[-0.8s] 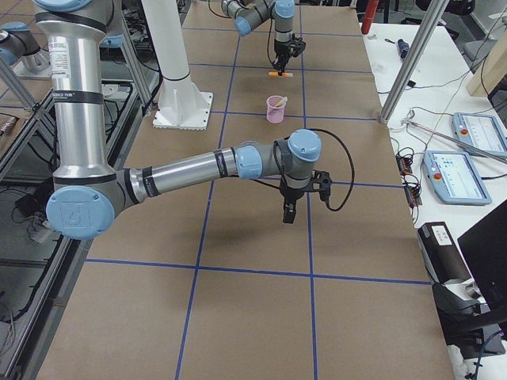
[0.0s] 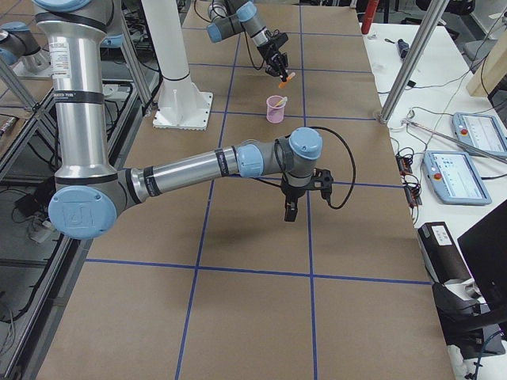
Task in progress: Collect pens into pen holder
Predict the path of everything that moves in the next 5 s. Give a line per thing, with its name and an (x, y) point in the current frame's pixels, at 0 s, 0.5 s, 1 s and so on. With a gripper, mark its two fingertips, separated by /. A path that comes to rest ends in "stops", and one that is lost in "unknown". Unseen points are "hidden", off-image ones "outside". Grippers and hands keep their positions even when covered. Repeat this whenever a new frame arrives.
orange pen: (287, 80) (283, 83) (280, 87) (278, 96) (277, 107) stops
robot's left gripper: (288, 79)/(286, 81) (282, 84)/(280, 86) (280, 87)/(278, 89) (279, 88)/(277, 90) (282, 84)/(274, 92) (281, 66)/(272, 74) (291, 36)/(284, 42) (298, 14)/(295, 19) (294, 7)/(295, 13) (296, 2)/(297, 8) outside/(296, 6)
robot's right gripper: (288, 196)/(288, 219) (288, 196)/(288, 219) (288, 196)/(288, 219) (288, 196)/(288, 219) (288, 196)/(288, 219) (288, 196)/(288, 219) (289, 196)/(289, 220) (293, 195)/(295, 219) (297, 208)/(298, 233) (296, 225)/(297, 251) (300, 220)/(301, 247)

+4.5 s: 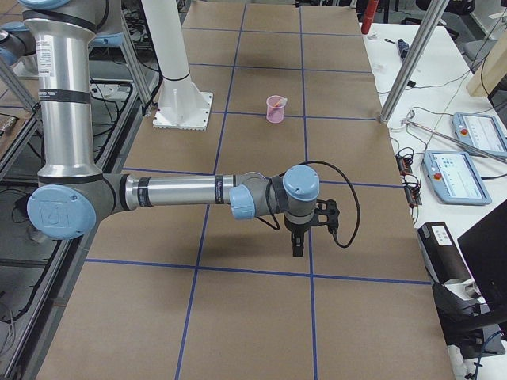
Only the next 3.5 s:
robot's right gripper: (296, 225)/(297, 251) (300, 220)/(302, 246) (305, 214)/(306, 240) (294, 220)/(295, 247) (290, 214)/(290, 242) (297, 216)/(295, 244) (295, 228)/(291, 257) (289, 243)/(284, 272)

